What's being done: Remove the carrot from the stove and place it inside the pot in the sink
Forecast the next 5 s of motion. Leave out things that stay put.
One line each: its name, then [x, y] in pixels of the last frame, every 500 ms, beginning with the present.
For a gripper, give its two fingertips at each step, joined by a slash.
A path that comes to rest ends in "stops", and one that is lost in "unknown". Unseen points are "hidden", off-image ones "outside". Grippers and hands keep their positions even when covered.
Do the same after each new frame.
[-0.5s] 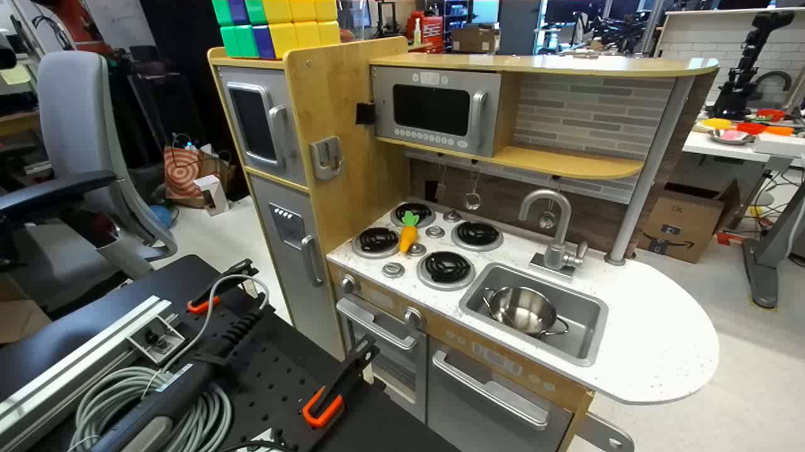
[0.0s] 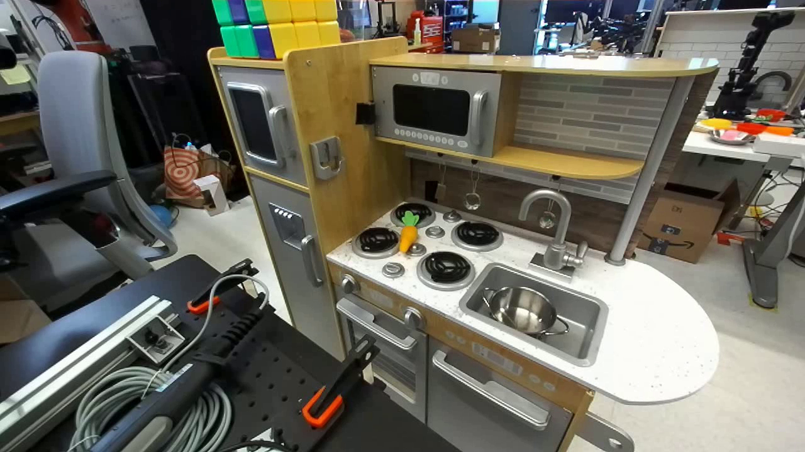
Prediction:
gripper: outside [364, 54]/[313, 52] [422, 150]/[380, 147] [424, 165]/[382, 162] [426, 169]/[377, 176] [407, 179]/[359, 185] [420, 199]/[378, 209] [425, 216]/[390, 219] [431, 218]/[398, 216] [433, 226]/[401, 224] [434, 227]/[401, 225]

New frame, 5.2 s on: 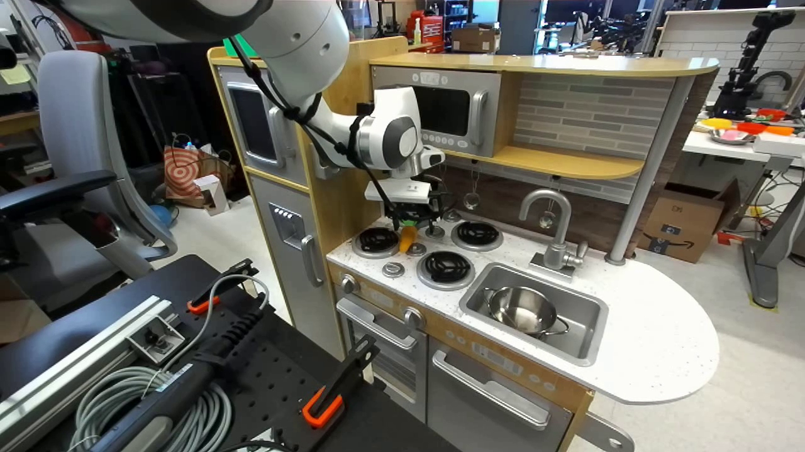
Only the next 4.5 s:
orange toy carrot: [409, 232] [409, 232] [409, 232] [410, 232] [433, 228] [472, 252] [492, 278] [540, 283] [539, 284] [531, 284]
gripper: [432, 231]/[399, 229] [432, 229]/[400, 227] [426, 239]/[397, 237] [417, 238]/[406, 237] [427, 225]/[425, 225] [472, 254]/[469, 253] [490, 284]/[488, 283] [534, 289]/[531, 287] [542, 283]/[539, 281] [528, 291]/[517, 284]

